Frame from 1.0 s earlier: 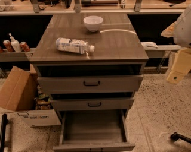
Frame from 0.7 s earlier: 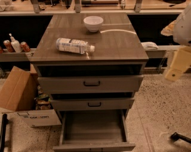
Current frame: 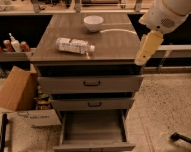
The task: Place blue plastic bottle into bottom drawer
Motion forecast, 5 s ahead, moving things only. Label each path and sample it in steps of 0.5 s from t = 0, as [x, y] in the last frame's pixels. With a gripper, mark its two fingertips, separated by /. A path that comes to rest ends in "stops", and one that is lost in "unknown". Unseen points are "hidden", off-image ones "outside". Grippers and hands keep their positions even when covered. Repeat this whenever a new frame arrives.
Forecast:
robot gripper: [138, 64]/[136, 58] [121, 61]/[120, 55] [116, 59]/[115, 53] [101, 54]/[100, 48] [85, 50]/[85, 43] [76, 52]/[76, 45] [70, 54]/[71, 46] [70, 54]/[71, 46] [70, 53]/[71, 45] [71, 54]/[72, 45] [73, 54]/[74, 44]

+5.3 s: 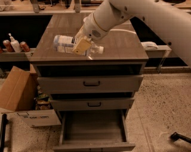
clear plastic bottle with blue label: [77, 46] [81, 62] [85, 77] [87, 87] [89, 98] [92, 107] [93, 114] [93, 115] [95, 120] [97, 125] [98, 128]
robot gripper: [75, 55]/[75, 44] [79, 70]/[79, 60] [84, 86]/[83, 75] [86, 96]/[85, 86] [88, 105]/[87, 96] [90, 114]/[89, 105] [91, 120]/[92, 112] [91, 121]/[91, 113] [93, 126]/[94, 117] [95, 131]/[95, 122] [96, 134]/[96, 125]

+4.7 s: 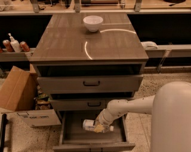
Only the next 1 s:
clear plastic bottle with blue label: [97, 126] [98, 129] [99, 131]
robot gripper: [95, 132]/[95, 124] [96, 134]/[97, 126] [97, 136]/[98, 128]

